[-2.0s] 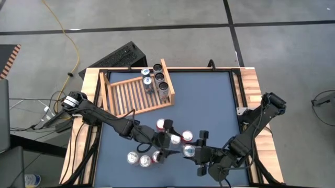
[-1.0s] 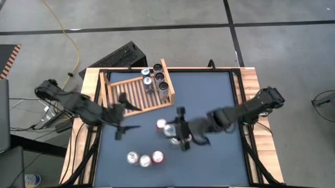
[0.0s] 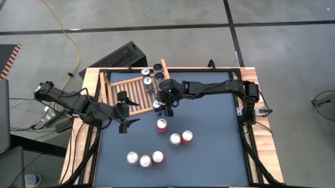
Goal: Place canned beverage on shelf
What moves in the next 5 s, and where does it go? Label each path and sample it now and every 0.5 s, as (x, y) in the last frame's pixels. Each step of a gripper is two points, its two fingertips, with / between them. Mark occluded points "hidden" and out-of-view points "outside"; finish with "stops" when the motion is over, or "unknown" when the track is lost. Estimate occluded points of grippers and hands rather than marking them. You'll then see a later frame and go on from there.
robot's left gripper: (140, 105)/(141, 118) (142, 101)/(142, 114) (142, 101)/(143, 113) (142, 101)/(143, 113) (142, 101)/(143, 113) (142, 101)/(143, 113) (142, 101)/(143, 114) (152, 103)/(152, 114) (156, 103)/(156, 114) stops
robot's right gripper: (155, 108)/(155, 102) (153, 110)/(153, 104) (153, 110)/(152, 104) (151, 112)/(150, 105) (152, 114)/(151, 107) (151, 117)/(149, 108) (165, 108)/(161, 98) (200, 92)/(200, 79) (209, 100)/(210, 87) (204, 105)/(204, 93) (203, 105)/(204, 93)

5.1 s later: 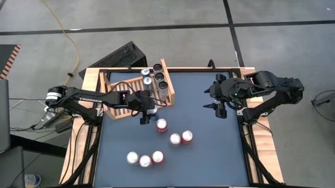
slim blue and silver can: (153, 113) (153, 113) (153, 114) (151, 108) (150, 100) (150, 97) (150, 96) stops
robot's left gripper: (156, 104)/(156, 115) (157, 106)/(157, 114) (155, 107)/(156, 114) (153, 99)/(154, 107) (152, 91)/(153, 98) (151, 88)/(152, 95) stops
robot's right gripper: (203, 105)/(204, 93) (203, 105)/(204, 93) (203, 105)/(204, 93) (203, 105)/(204, 93) (205, 103)/(205, 91) (208, 94)/(210, 83) stops

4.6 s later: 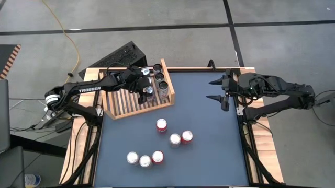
robot's left gripper: (152, 87)/(153, 94) (152, 87)/(153, 94) (152, 87)/(153, 94) (152, 87)/(153, 94) (153, 86)/(154, 95) (153, 86)/(154, 95) (150, 80)/(152, 90) (146, 97)/(144, 109) (143, 118)/(137, 131) (129, 104)/(125, 119) (120, 94)/(118, 109)
robot's right gripper: (206, 95)/(208, 84) (206, 95)/(208, 84) (207, 96)/(209, 84) (207, 96)/(209, 84) (207, 97)/(208, 86) (207, 97)/(208, 86) (207, 97)/(208, 86) (204, 98)/(206, 87) (189, 115)/(188, 104) (189, 121)/(187, 108) (214, 110)/(211, 96)

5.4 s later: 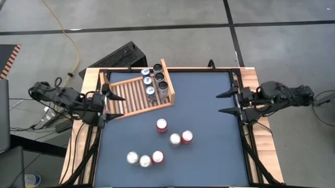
robot's left gripper: (126, 99)/(125, 114) (134, 110)/(132, 123) (136, 109)/(134, 122) stops
robot's right gripper: (218, 110)/(215, 98) (202, 121)/(200, 111) (180, 129)/(180, 118) (169, 139)/(168, 128) (174, 148)/(171, 137) (174, 147)/(173, 136) (173, 145)/(173, 133) (173, 145)/(173, 134) (174, 145)/(174, 134) (176, 141)/(176, 135) (173, 132)/(172, 126)

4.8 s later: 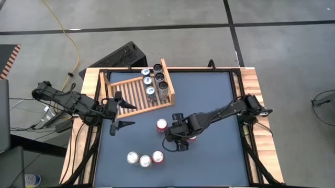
silver soda can: hidden hidden (165, 109) (151, 113) (151, 115) (151, 118) (151, 119) stops
robot's left gripper: (137, 108)/(136, 122) (130, 104)/(129, 118) (129, 103)/(129, 116) (130, 103)/(130, 116) (132, 102)/(133, 115) (132, 104)/(133, 116) (133, 105)/(135, 117) (136, 105)/(137, 118) (148, 107)/(146, 119) (152, 112)/(150, 123) (153, 115)/(151, 125)
robot's right gripper: (175, 137)/(174, 130) (173, 124)/(172, 118) (166, 110)/(166, 103) (153, 114)/(152, 107) (150, 117)/(149, 110) (152, 118)/(151, 111) (150, 121)/(148, 112) (166, 119)/(164, 109) (191, 120)/(191, 107) (200, 131)/(198, 117) (200, 132)/(199, 118)

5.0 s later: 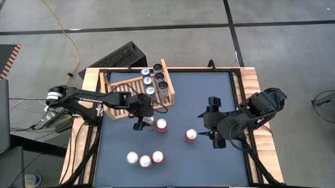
silver soda can: (150, 121) (152, 120) (144, 106) (138, 93) (138, 87) (138, 81) (137, 79) (136, 79) (134, 78) (134, 80) (134, 81)
robot's left gripper: (153, 115)/(151, 125) (153, 115)/(150, 124) (150, 105)/(150, 115) (138, 84)/(142, 94) (132, 78)/(136, 86) (134, 74)/(138, 81) (137, 72)/(141, 79) (136, 72)/(139, 79) (132, 70)/(136, 76) (133, 72)/(137, 79) (133, 74)/(137, 80)
robot's right gripper: (200, 132)/(199, 118) (200, 132)/(199, 118) (201, 132)/(199, 117) (204, 131)/(203, 117) (205, 133)/(203, 119) (205, 129)/(203, 114) (212, 116)/(212, 101) stops

